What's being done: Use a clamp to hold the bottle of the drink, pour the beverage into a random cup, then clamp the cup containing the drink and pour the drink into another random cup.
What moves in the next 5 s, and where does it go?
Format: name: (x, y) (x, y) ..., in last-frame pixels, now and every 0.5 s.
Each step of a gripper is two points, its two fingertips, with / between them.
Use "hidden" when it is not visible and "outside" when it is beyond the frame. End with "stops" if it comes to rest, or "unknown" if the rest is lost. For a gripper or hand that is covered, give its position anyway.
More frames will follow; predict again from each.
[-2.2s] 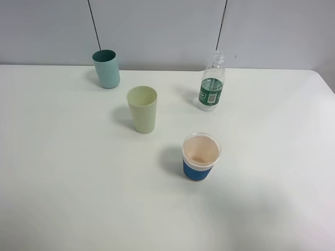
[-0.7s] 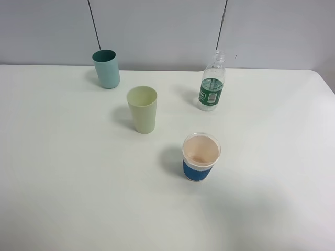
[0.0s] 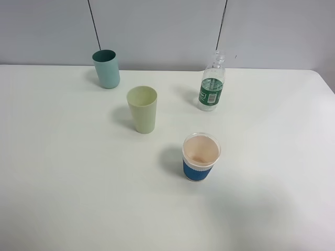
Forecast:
left gripper: outside outside outside outside outside outside outside (35, 132)/(33, 130) (56, 127)/(54, 124) (80, 124)/(78, 121) (105, 125)/(103, 123)

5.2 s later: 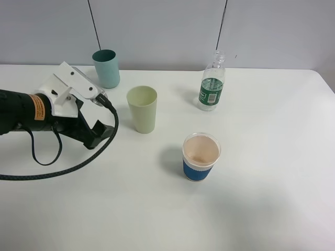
pale green cup: (142, 109) (142, 109) (142, 109) (142, 109) (142, 109) (142, 109) (142, 109) (143, 110) (144, 111) (139, 102) (126, 86)
left gripper: (115, 129)/(113, 127) (126, 140)/(120, 135) (137, 138)/(116, 115) (141, 134)/(117, 111) (144, 130)/(118, 107) (152, 122)/(126, 100) (159, 121)/(133, 98) (159, 121)/(135, 101) (158, 122)/(137, 104) (153, 113)/(132, 98) (142, 96)/(119, 84)

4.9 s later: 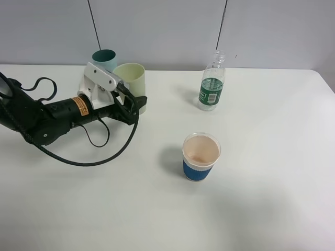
pale green cup: (131, 88) (103, 76) (105, 78) (120, 87) (135, 95) (151, 99) (163, 100) (169, 102) (175, 103) (179, 101) (182, 99)
left gripper: (147, 98)/(124, 86) (121, 84)/(94, 77) (123, 87)/(94, 79) (136, 102)/(107, 86) (147, 114)/(120, 90) (157, 120)/(136, 89) (164, 122)/(149, 88) (167, 123)/(156, 87) (170, 123)/(164, 87) (172, 121)/(168, 84) (172, 118)/(172, 81)

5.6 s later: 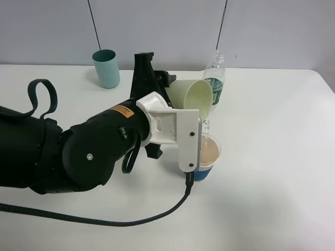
pale green cup: (185, 96) (183, 92) (181, 89) (180, 86) (178, 83) (178, 84) (180, 84) (182, 84) (188, 83) (186, 79) (187, 83)
left gripper: (173, 114)/(176, 77) (171, 109)/(174, 71) (169, 105)/(172, 67) (167, 102)/(171, 64) (164, 98)/(170, 60) (163, 97)/(172, 60) (163, 96)/(175, 60) (164, 95)/(179, 59) (166, 90)/(187, 56) (166, 87)/(192, 56) (171, 93)/(190, 60)

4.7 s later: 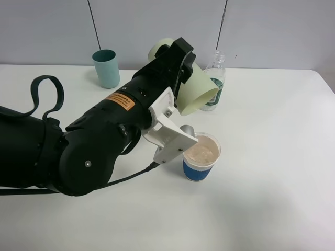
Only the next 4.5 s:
pale green cup: (185, 78) (189, 86) (169, 86) (141, 85) (133, 95) (126, 105) (127, 111) (129, 114) stops
left gripper: (166, 85)/(195, 55) (175, 99)/(186, 64) (168, 103)/(157, 75) (153, 103)/(126, 85) (147, 109)/(123, 92) (141, 115)/(119, 100) (142, 121)/(121, 106) (144, 123)/(119, 104) (146, 124)/(117, 99) (123, 109)/(94, 85)

